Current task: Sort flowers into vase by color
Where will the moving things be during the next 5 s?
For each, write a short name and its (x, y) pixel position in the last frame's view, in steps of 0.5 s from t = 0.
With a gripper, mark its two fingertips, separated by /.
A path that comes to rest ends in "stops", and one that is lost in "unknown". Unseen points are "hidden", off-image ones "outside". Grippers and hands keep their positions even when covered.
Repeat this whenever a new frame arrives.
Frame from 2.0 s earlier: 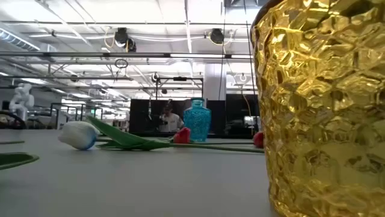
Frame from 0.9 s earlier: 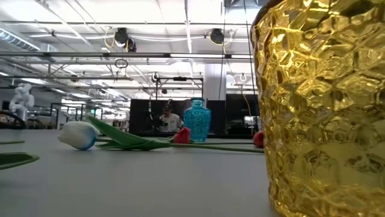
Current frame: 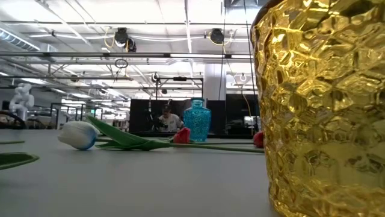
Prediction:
robot's right gripper: (300, 14)/(302, 19) (300, 14)/(302, 19) (300, 14)/(302, 19) (300, 14)/(302, 19) (300, 14)/(302, 20) (300, 14)/(302, 19) (300, 14)/(302, 19) (300, 14)/(302, 19) (300, 14)/(302, 19) (300, 14)/(302, 19) (296, 1)/(298, 8)

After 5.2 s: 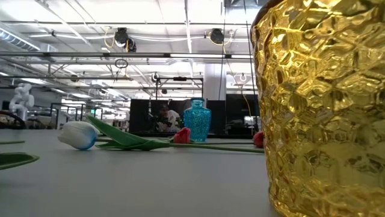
robot's left gripper: outside outside outside outside (73, 10)/(75, 7) (84, 8)/(88, 3) (101, 1)/outside (111, 4)/(118, 8) (114, 29)/(119, 34) (99, 74)/(105, 78) (93, 94)/(100, 97)
robot's right gripper: outside outside (247, 6)/(251, 8) (229, 17)/(232, 18) (240, 38)/(244, 37) (246, 44)/(249, 42) (245, 44)/(248, 42) (246, 45)/(249, 43) (248, 46)/(251, 45) stops

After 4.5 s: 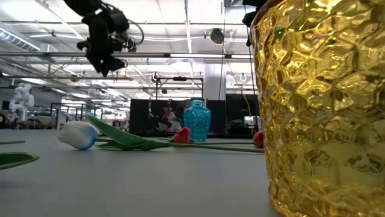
robot's left gripper: (99, 74)/(105, 78) (93, 94)/(100, 97) (93, 111)/(101, 114) (85, 127)/(93, 129) (92, 129)/(100, 131) (92, 128)/(100, 130) (89, 131)/(98, 133) (91, 134)/(100, 135) (92, 134)/(101, 135) stops

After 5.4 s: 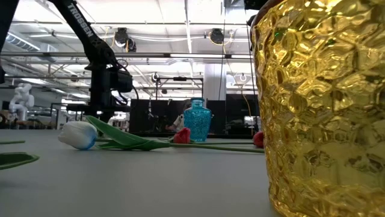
peach tulip: (100, 136) (92, 137) (87, 136) (97, 123) (118, 91) (136, 68) (153, 49) (168, 36) (180, 32) (189, 32) (193, 34)
robot's left gripper: (98, 136)/(100, 136) (99, 136)/(99, 136) (100, 136)/(100, 136) (113, 118)/(114, 118) (127, 84)/(128, 84) (144, 54)/(144, 54) (159, 38)/(159, 38) (171, 14)/(171, 14) (182, 5)/(182, 5) (189, 11)/(189, 10) (192, 10)/(192, 10)

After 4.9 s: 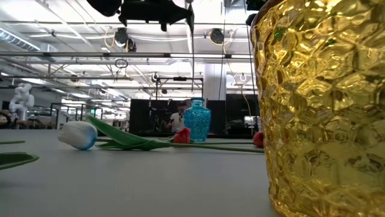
peach tulip: (192, 34) (196, 33) (196, 36) (198, 40) (198, 41) (198, 42) (198, 43) (198, 47) (199, 55) (201, 59) (204, 63)
robot's left gripper: (192, 12)/(192, 12) (194, 9)/(194, 8) (197, 19)/(197, 19) (198, 22)/(198, 22) (198, 24)/(198, 24) (198, 25)/(198, 25) (198, 25)/(198, 25) (198, 29)/(198, 27) (197, 31)/(199, 27) (198, 35)/(200, 32) (195, 47)/(196, 44)

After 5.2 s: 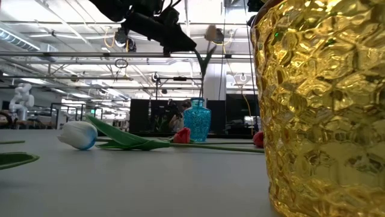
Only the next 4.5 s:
peach tulip: (205, 64) (210, 66) (215, 68) stops
robot's left gripper: (194, 49)/(196, 45) (194, 49)/(195, 45) (183, 49)/(184, 45) (168, 35)/(167, 31) (139, 33)/(137, 29) (125, 45)/(124, 42) (123, 58)/(123, 55) (114, 77)/(114, 72) (114, 78)/(114, 73) (120, 70)/(119, 64)
robot's right gripper: (258, 55)/(261, 54) (258, 56)/(261, 55) (270, 61)/(273, 60) (271, 40)/(272, 39) (303, 1)/(304, 3) (313, 25)/(314, 28) (298, 40)/(298, 43) (294, 53)/(295, 56) stops

